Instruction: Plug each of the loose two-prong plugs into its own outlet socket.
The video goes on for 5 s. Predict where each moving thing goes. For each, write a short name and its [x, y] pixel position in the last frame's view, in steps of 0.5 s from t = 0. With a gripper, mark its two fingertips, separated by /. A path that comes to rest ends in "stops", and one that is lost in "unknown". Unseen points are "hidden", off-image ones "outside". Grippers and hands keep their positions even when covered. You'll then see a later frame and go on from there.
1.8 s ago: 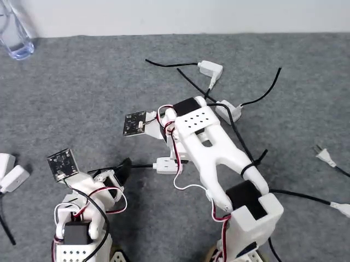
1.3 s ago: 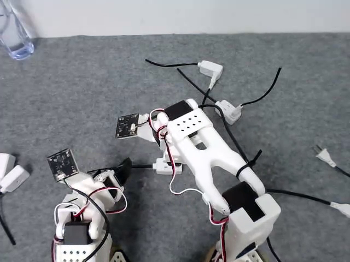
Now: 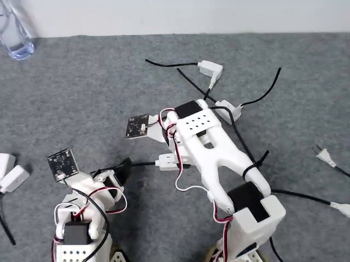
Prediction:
left gripper: [101, 169]/[129, 158] [101, 169]/[129, 158] [101, 169]/[129, 158] [101, 169]/[129, 158] [101, 169]/[129, 158] [100, 169]/[129, 158] [100, 169]/[129, 158] [100, 169]/[129, 158] [98, 169]/[127, 157] [92, 169]/[121, 155] [86, 168]/[114, 153]

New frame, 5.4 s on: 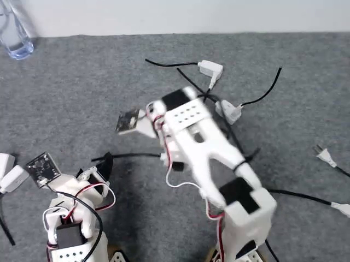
white outlet socket with black cord: [175, 158] [207, 104] hidden hidden hidden hidden [226, 79] stops
left gripper: [81, 168]/[109, 152] [81, 166]/[109, 151] [81, 165]/[109, 150] [83, 165]/[112, 150] [85, 165]/[115, 153] [86, 166]/[117, 158] [87, 169]/[119, 164] [81, 173]/[112, 170] [44, 181]/[66, 174] [5, 188]/[15, 177] outside
right gripper: [178, 168]/[181, 151] [208, 114]/[214, 97] [214, 89]/[222, 73] [212, 86]/[231, 59] [214, 102]/[238, 74] [215, 131]/[235, 115] [212, 159]/[228, 150] [204, 180]/[215, 173] [198, 187]/[207, 180] stops

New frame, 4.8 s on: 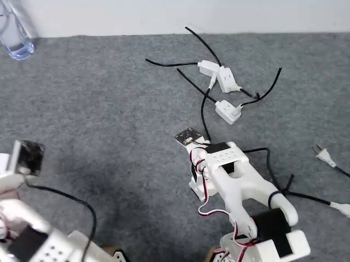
white outlet socket with black cord: hidden [14, 179] [14, 179] [14, 179] [22, 170] [33, 157] hidden hidden hidden hidden [164, 169]
left gripper: outside outside [4, 170]/[30, 192] [7, 173]/[28, 191] [14, 164]/[26, 177] [57, 136]/[67, 149] [120, 136]/[124, 148] [146, 151]/[146, 164] [148, 157]/[152, 171] [144, 158]/[157, 174] [132, 162]/[154, 174]
right gripper: [198, 187]/[207, 180] [198, 187]/[207, 180] [198, 187]/[207, 180] [198, 187]/[207, 180] [198, 187]/[207, 180] [206, 184]/[216, 178] [220, 179]/[230, 175] [223, 178]/[234, 175] [222, 177]/[233, 174] stops

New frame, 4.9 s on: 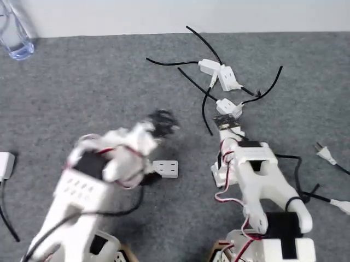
white two-prong plug with black cord: [341, 208] [341, 208] [341, 208] [341, 208] [341, 208] [341, 207] [337, 200] [334, 193] [333, 192] [333, 193] [328, 191]
left gripper: [141, 159]/[161, 176] [94, 174]/[125, 168] [94, 181]/[129, 183] stops
right gripper: [220, 175]/[231, 171] [225, 176]/[236, 172] [252, 170]/[262, 166] [257, 190]/[269, 186] [283, 196]/[296, 192] [330, 198]/[346, 200] [330, 198]/[345, 195] [330, 197]/[343, 191] [330, 196]/[340, 189] [331, 197]/[339, 192] [326, 192]/[333, 189]

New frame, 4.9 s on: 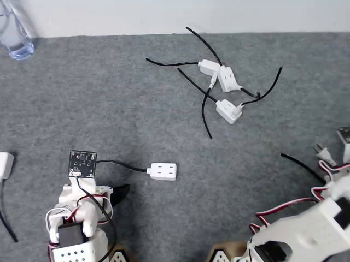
white two-prong plug with black cord: [334, 194] [305, 177] [279, 162] [262, 151] [252, 155] [250, 163] stops
right gripper: [332, 197]/[339, 193] [302, 173]/[310, 172] [279, 153]/[286, 155] [267, 140]/[273, 146] [260, 145]/[265, 151] [258, 153]/[266, 159] [279, 169]/[291, 166] [276, 176]/[285, 168] [254, 188]/[255, 172] [260, 180]/[255, 165] [264, 174]/[254, 159]

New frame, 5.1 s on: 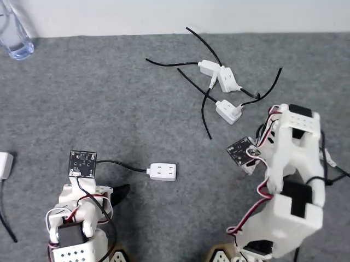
white two-prong plug with black cord: [252, 165] [254, 166] [257, 170] [235, 163] [225, 159] [223, 165] [223, 165] [220, 166] stops
right gripper: [264, 173]/[253, 159] [263, 171]/[252, 161] [260, 172]/[252, 166] [234, 167]/[231, 159] [224, 164]/[224, 156] [221, 170]/[222, 162] [221, 170]/[222, 162] [220, 172]/[220, 163] stops

